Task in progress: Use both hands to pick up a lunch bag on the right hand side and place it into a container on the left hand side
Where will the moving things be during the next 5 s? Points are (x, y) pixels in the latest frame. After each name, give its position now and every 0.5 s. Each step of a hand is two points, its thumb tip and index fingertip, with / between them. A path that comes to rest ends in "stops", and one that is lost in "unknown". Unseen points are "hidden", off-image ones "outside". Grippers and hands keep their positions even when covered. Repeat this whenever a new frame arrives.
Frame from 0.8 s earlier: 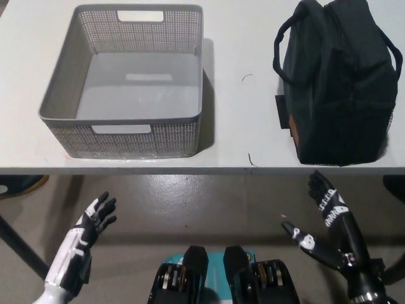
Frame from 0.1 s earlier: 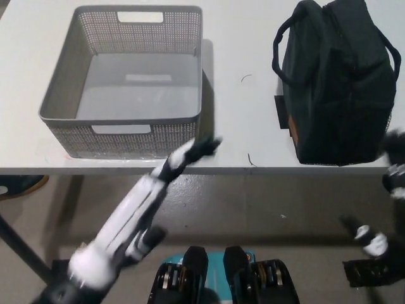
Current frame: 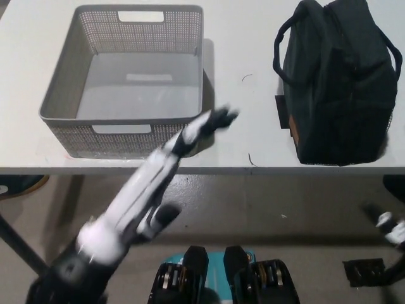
black lunch bag: (340, 82) (340, 82) (340, 82) (340, 82) (340, 82) (340, 82) (340, 81) (335, 79) (309, 75) (283, 70) (271, 65)
gray plastic basket: (127, 82) (127, 82) (127, 82) (127, 82) (127, 82) (127, 82) (127, 82) (124, 81) (120, 82) stops
left hand: (178, 207)/(236, 113) (311, 61)/(334, 3) (373, 34)/(376, 4) (370, 9)/(367, 0) (301, 0)/(294, 0) (307, 2)/(315, 0) (281, 10)/(292, 24) (276, 38)/(285, 54) (269, 64)/(271, 70) (249, 67)/(252, 71) (237, 59)/(244, 66)
right hand: (363, 206)/(404, 123) outside outside (402, 13)/(404, 0) (401, 16)/(404, 0) (375, 18)/(400, 0) (375, 18)/(401, 3) (371, 26)/(392, 14) (340, 31)/(358, 22) (307, 31)/(324, 20) (289, 26)/(311, 11)

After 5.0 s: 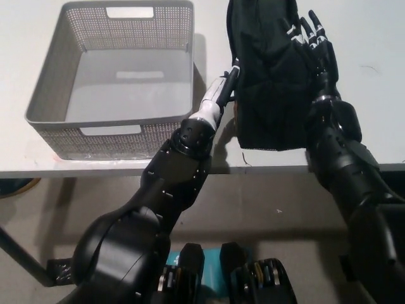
black lunch bag: (271, 65) (261, 43) (257, 13) (258, 3) (229, 1) (172, 2) (108, 11) (109, 35) (104, 50) (93, 52) (93, 52)
gray plastic basket: (118, 82) (109, 75) (106, 67) (115, 76) (112, 77) (112, 78) (115, 78) (115, 78) (111, 78) (114, 79) (115, 79)
left hand: (237, 59)/(244, 66) (223, 27)/(230, 33) (212, 0)/(220, 0) (210, 0)/(218, 0) outside outside outside (57, 0)/(65, 0) (38, 46)/(47, 2) (13, 16)/(18, 1) (35, 34)/(34, 11)
right hand: (289, 26)/(311, 11) (278, 0)/(297, 0) (278, 0)/(297, 0) outside outside outside outside (140, 0)/(156, 0) (170, 4)/(196, 0) (201, 1)/(228, 0) (206, 13)/(238, 0)

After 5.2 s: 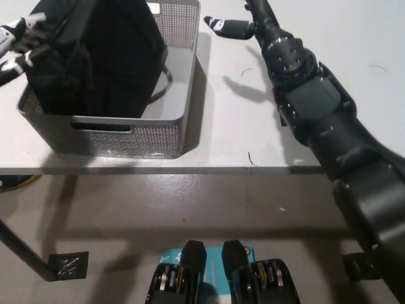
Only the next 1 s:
left hand: (49, 48)/(45, 16) (75, 118)/(92, 77) (106, 193)/(128, 163)
right hand: (205, 19)/(240, 0) (202, 85)/(235, 39) (238, 183)/(269, 141)

